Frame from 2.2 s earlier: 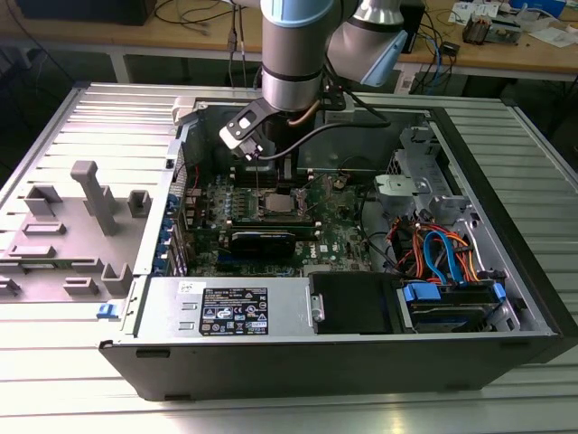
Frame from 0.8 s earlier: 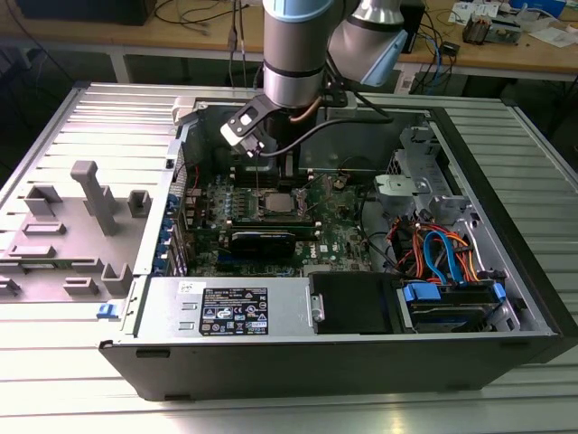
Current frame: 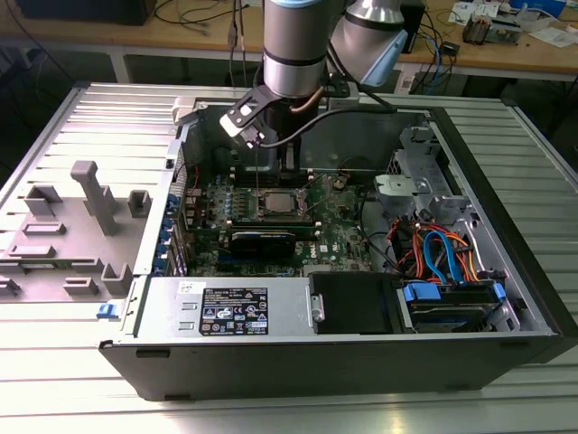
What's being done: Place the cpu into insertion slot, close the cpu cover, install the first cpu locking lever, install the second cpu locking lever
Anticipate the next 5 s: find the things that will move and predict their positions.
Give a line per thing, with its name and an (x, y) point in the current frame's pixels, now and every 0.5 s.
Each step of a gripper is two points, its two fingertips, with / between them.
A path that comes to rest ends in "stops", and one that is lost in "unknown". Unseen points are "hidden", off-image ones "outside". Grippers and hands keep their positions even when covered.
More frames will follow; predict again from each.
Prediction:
gripper: (284, 183)/(284, 183) (284, 181)/(284, 181) (284, 179)/(284, 178) (284, 177)/(284, 176) (284, 176)/(284, 176) (287, 176)/(287, 176) (290, 176)/(290, 176) (293, 176)/(293, 176) stops

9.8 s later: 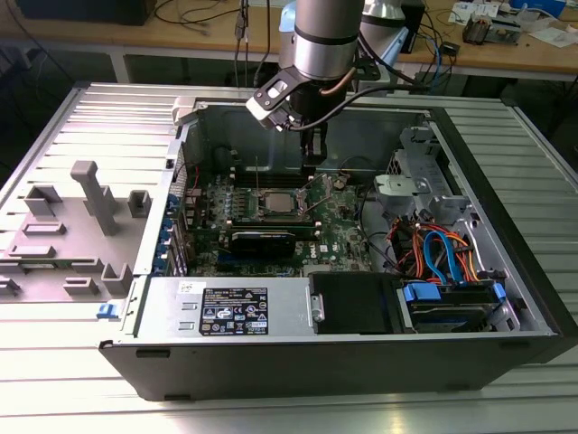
gripper: (305, 173)/(305, 173) (305, 173)/(305, 173) (308, 174)/(308, 174) (318, 175)/(318, 175) (322, 177)/(322, 176) (322, 177)/(322, 177) (326, 177)/(326, 177) (332, 177)/(332, 177) (336, 178)/(336, 178) (339, 179)/(339, 179) (340, 183)/(339, 183)

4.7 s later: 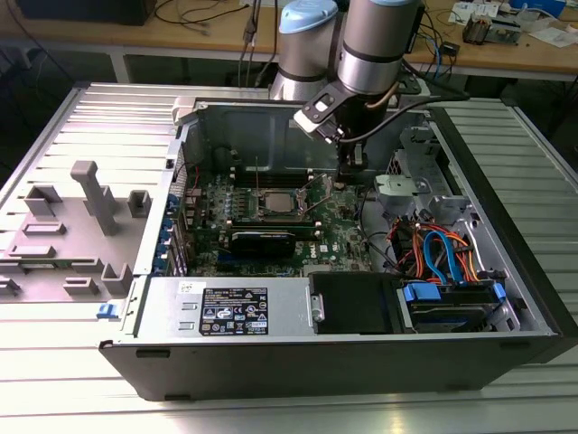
gripper: (340, 181)/(340, 180) (339, 184)/(339, 184) (334, 184)/(334, 184) (328, 184)/(328, 184) (325, 184)/(325, 184) stops

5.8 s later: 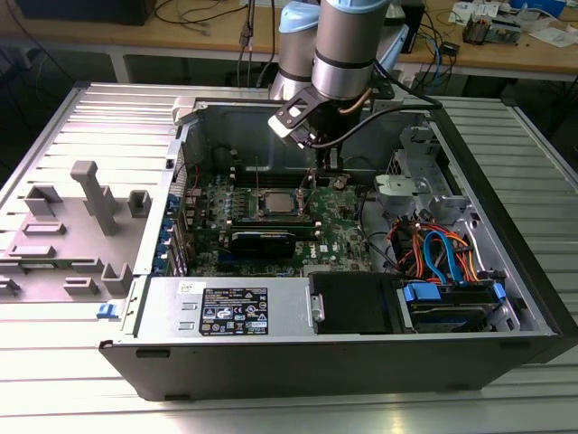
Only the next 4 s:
metal CPU socket cover: (307, 189) (306, 189) (305, 188) (305, 188) (304, 188) (304, 188) (296, 193) (286, 198) (280, 202)
gripper: (319, 184)/(319, 183) (318, 184)/(318, 183) (317, 184)/(317, 183) (315, 184)/(315, 183) (315, 184)/(315, 183) (314, 184)/(314, 183) (309, 183)/(309, 183) stops

